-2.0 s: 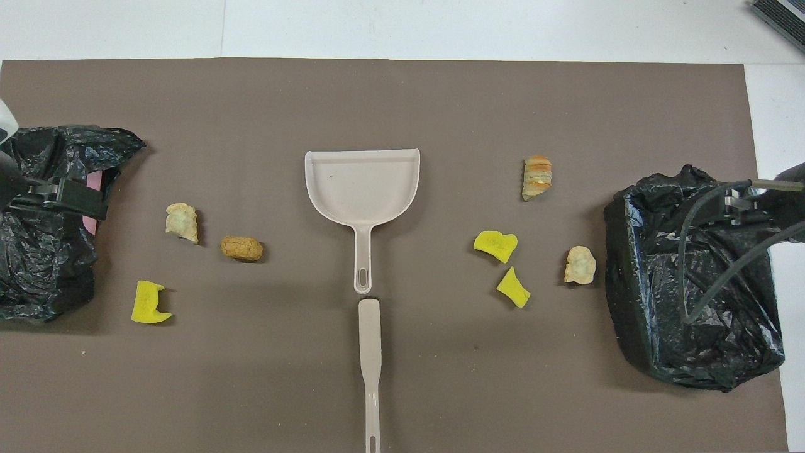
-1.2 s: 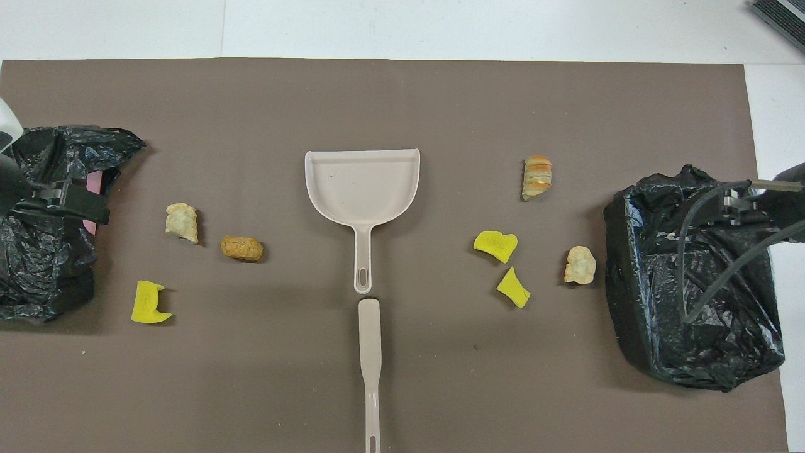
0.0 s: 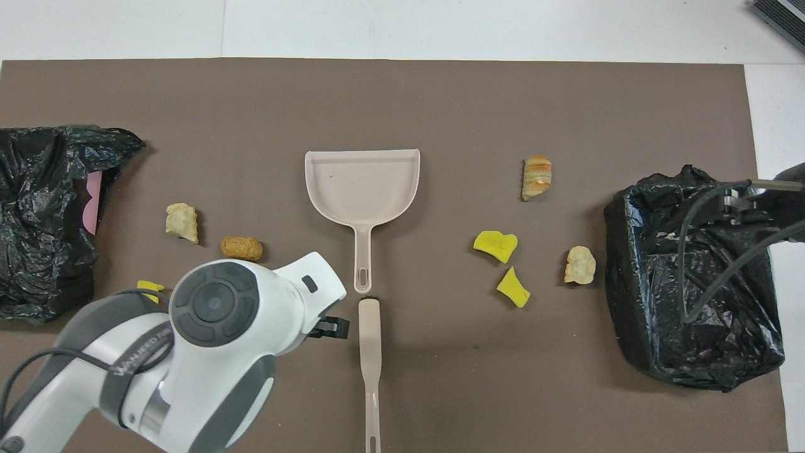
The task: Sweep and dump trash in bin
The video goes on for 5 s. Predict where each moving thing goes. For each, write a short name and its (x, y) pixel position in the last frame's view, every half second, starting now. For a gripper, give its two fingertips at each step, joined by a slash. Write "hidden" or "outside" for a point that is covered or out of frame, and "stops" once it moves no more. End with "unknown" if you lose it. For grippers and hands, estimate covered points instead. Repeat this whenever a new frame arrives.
beige hand brush: (370, 374) (370, 374) (370, 374) (370, 374) (345, 355) (314, 340) (269, 332) (248, 337) (203, 324) (151, 324) (136, 362)
robot's left gripper: (332, 328)/(279, 320) (392, 386)/(342, 378) (400, 410)/(352, 403) (384, 407)/(362, 405) (339, 382)/(326, 380) (317, 369)/(304, 368) (276, 359)/(263, 359) (242, 370)/(228, 366) (209, 356)/(195, 352) (157, 354)/(141, 357) (151, 388)/(135, 396)
robot's right gripper: (758, 235)/(685, 226) (705, 205)/(636, 199) (574, 205)/(512, 201) (452, 223)/(399, 219) (386, 236)/(338, 232) (385, 260)/(346, 259) (379, 262)/(347, 261) (375, 246)/(354, 247) (379, 245)/(355, 247) (379, 243)/(364, 245) (394, 233)/(380, 240)

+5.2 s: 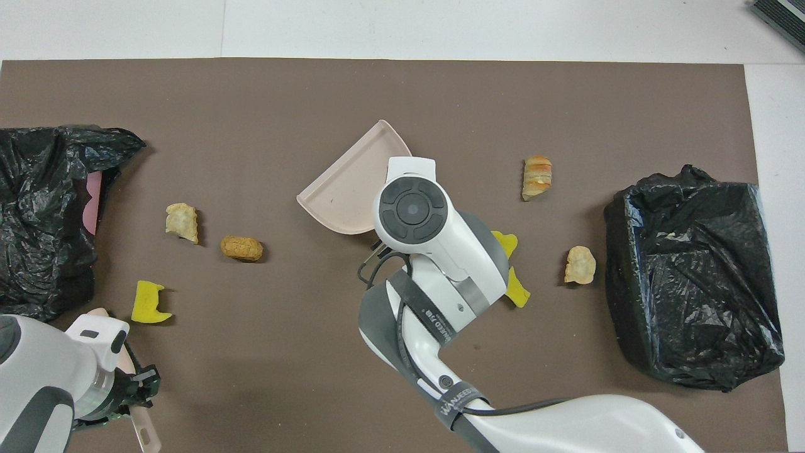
beige dustpan: (370, 194) (402, 200) (411, 215) (411, 222) (410, 227) (411, 228) (411, 230) (413, 235) (414, 239) stops
beige hand brush: (130, 381) (161, 340) (195, 287) (148, 272) (110, 252) (134, 251) (157, 259) (213, 275) (248, 280) (265, 292) (296, 294)
pale bread chunk: (182, 223) (182, 223) (194, 204) (189, 204) (181, 222) (184, 219) (187, 219) (235, 231) (271, 240) (278, 237) (298, 226)
brown nugget: (241, 248) (241, 248) (244, 248) (246, 248) (247, 248) (247, 248) (247, 248) (279, 267) (303, 282) (303, 281) (320, 276)
yellow L-shaped scrap: (150, 303) (166, 281) (217, 233) (218, 230) (219, 229) (219, 229) (219, 229) (265, 243) (301, 254) (308, 252) (330, 246)
robot's left gripper: (143, 401)/(128, 411) (181, 361)/(168, 370) (211, 311)/(198, 316) (176, 304)/(162, 306) (114, 280)/(100, 281) (139, 281)/(126, 282) (161, 288)/(148, 289) (228, 310)/(214, 312) (265, 307)/(252, 311) (254, 312)/(241, 317) (311, 319)/(300, 325)
robot's right gripper: (412, 222)/(400, 232) (453, 201)/(448, 216) (462, 198)/(463, 213) (458, 207)/(459, 223) (458, 207)/(459, 223) (458, 208)/(459, 223) (460, 213)/(462, 228) (464, 221)/(465, 237) (464, 222)/(466, 237) (464, 222)/(466, 237) (468, 229)/(469, 245)

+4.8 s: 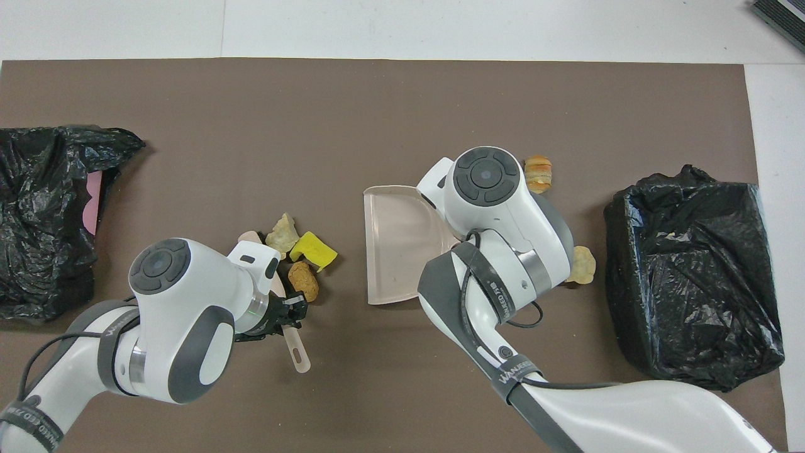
beige dustpan: (415, 243) (416, 245) (416, 245) (416, 245) (416, 245) (416, 245) (416, 245) (420, 244) (456, 231) (572, 221) (708, 247)
beige hand brush: (277, 299) (327, 286) (369, 287) (316, 253) (318, 264) (362, 281) (370, 273) (336, 278) (348, 335) (367, 364) (375, 364)
pale bread chunk: (283, 234) (323, 214) (348, 220) (346, 219) (347, 214) (390, 220) (394, 217) (395, 215) (433, 199) (545, 189) (683, 213)
brown nugget: (303, 281) (347, 268) hidden (358, 260) (356, 263) (416, 265) (411, 258) (412, 256) (451, 242) (568, 235) (706, 262)
yellow L-shaped scrap: (313, 250) (357, 239) (406, 210) (406, 210) (406, 210) (426, 224) (429, 226) (430, 223) (470, 209) (589, 198) (726, 221)
robot's left gripper: (294, 321)/(282, 327) (346, 308)/(334, 313) (391, 307)/(379, 312) (335, 279)/(322, 283) (329, 293)/(316, 295) (369, 311)/(356, 310) (383, 304)/(371, 305) (350, 305)/(337, 308) (360, 360)/(347, 363) (379, 391)/(366, 394) (385, 357)/(344, 369)
robot's right gripper: (467, 227)/(468, 242) (468, 230)/(470, 245) (469, 230)/(470, 246) (469, 230)/(470, 246) (469, 231)/(470, 246) (470, 231)/(471, 246) (470, 231)/(471, 247) (473, 229)/(474, 245) (517, 217)/(517, 234) (644, 206)/(646, 224) (800, 235)/(803, 254)

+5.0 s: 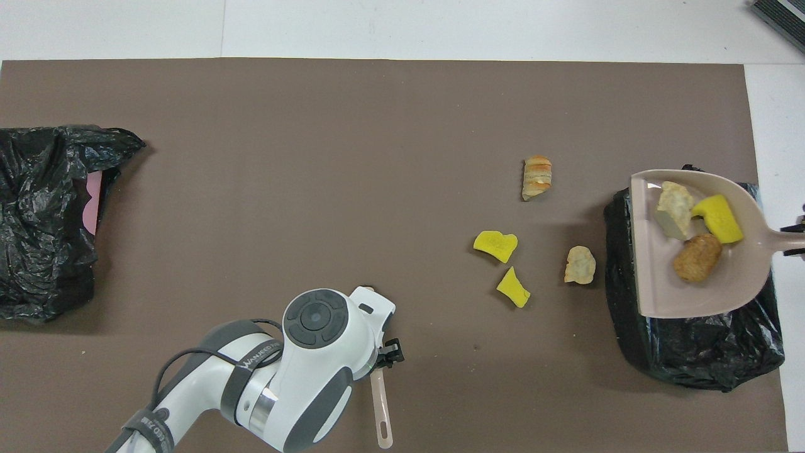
beige dustpan: (699, 243) (787, 280) (754, 279) (754, 290) (757, 295) (771, 298) (783, 297) (721, 259) (629, 209) (526, 182) (451, 169)
pale bread chunk: (674, 209) (762, 246) (715, 244) (670, 242) (650, 240) (650, 240) (650, 240) hidden hidden hidden (650, 240)
brown nugget: (697, 258) (788, 294) (754, 289) (696, 282) (669, 278) (668, 277) (668, 277) hidden hidden (668, 277) (668, 277)
yellow L-shaped scrap: (718, 218) (800, 248) (771, 248) (732, 252) (714, 256) (708, 272) (712, 272) hidden hidden (713, 271) (713, 271)
robot's left gripper: (386, 364)/(349, 375) (350, 286)/(304, 304) (306, 228)/(259, 237) (232, 195)/(181, 206) (160, 189)/(102, 196) (134, 195)/(71, 199) (110, 208)/(43, 211) (96, 217)/(28, 216) (103, 208)/(35, 207) (104, 210)/(36, 208) (104, 217)/(37, 215)
robot's right gripper: (783, 230)/(786, 249) outside outside outside outside outside outside outside (715, 198)/(709, 219) (566, 202)/(550, 213) (463, 198)/(446, 202)

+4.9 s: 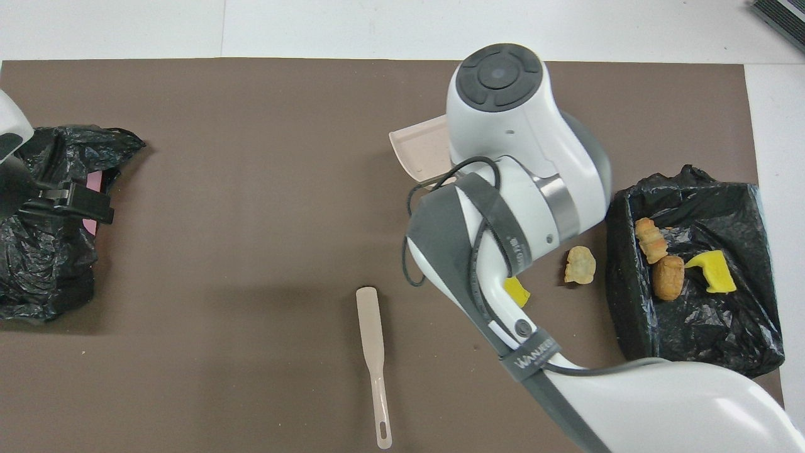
beige dustpan: (468, 165) (399, 181) (364, 189) stops
beige hand brush: (375, 364) (375, 364) (375, 364) (375, 364) hidden (375, 364) (374, 364) (371, 365) (378, 368) (445, 363) (545, 336)
robot's left gripper: (105, 215)/(38, 213) (103, 219)/(36, 217) (104, 219)/(36, 217) (104, 219)/(36, 217) (105, 218)/(38, 216) (139, 204)/(75, 200) (217, 198)/(159, 187) (322, 210)/(270, 202) (368, 224)/(319, 219) (383, 241)/(340, 240) (369, 240)/(353, 240)
robot's right gripper: (494, 199)/(476, 204) (396, 213)/(380, 214) (369, 230)/(353, 231) (376, 227)/(351, 227) (379, 252)/(334, 255) (401, 346)/(354, 356) (399, 382)/(363, 390) (386, 392)/(366, 397) (390, 397)/(376, 401) (439, 405)/(424, 403) (547, 372)/(531, 368)

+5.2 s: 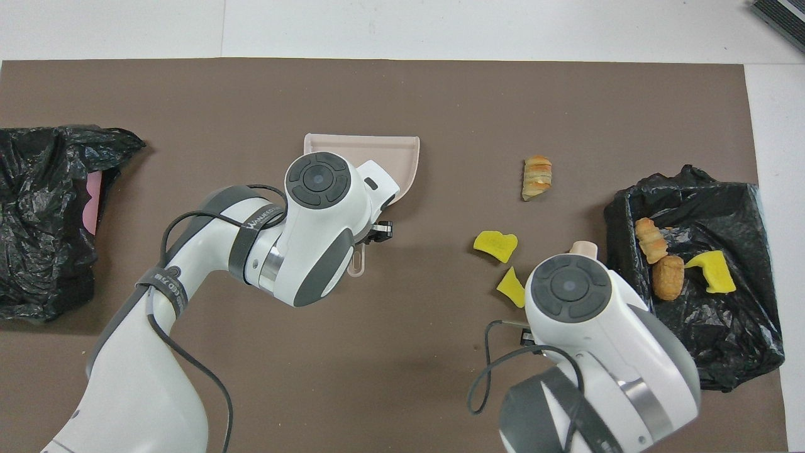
beige dustpan: (360, 185) (329, 167) (319, 170) (335, 202) (363, 252) (383, 264) (385, 265) (390, 267) (393, 262) (396, 257) (395, 254)
beige hand brush: (580, 323) (595, 318) (594, 318) (565, 317) (522, 316) hidden hidden hidden hidden hidden hidden
yellow heart-shaped scrap: (496, 245) (496, 245) (496, 245) (492, 243) (484, 239) (483, 239) (468, 235) (433, 222) (428, 215) (425, 208) (423, 203)
yellow triangular scrap: (513, 288) (513, 288) (513, 288) (504, 288) (488, 287) (487, 286) (471, 281) (409, 295) (407, 290) (407, 283) (410, 280)
small pale bread piece: hidden (580, 266) (581, 265) (554, 263) (505, 261) (504, 259) (490, 257) (416, 263) (416, 256) (418, 249) (414, 244)
robot's left gripper: (365, 237)/(350, 237) (316, 227)/(300, 223) (270, 221)/(257, 211) (262, 225)/(256, 211) (295, 266)/(293, 251) (319, 285)/(316, 270) (323, 290)/(319, 275) (333, 291)/(329, 276) (333, 284)/(329, 269) stops
robot's right gripper: (576, 359)/(559, 355) (607, 351)/(591, 349) (606, 348)/(591, 346) (568, 350)/(553, 350) (525, 344)/(511, 344) (522, 340)/(507, 338) (499, 339)/(485, 338) (453, 351)/(439, 351) (490, 317)/(476, 317) (583, 252)/(568, 254) (593, 228)/(579, 231)

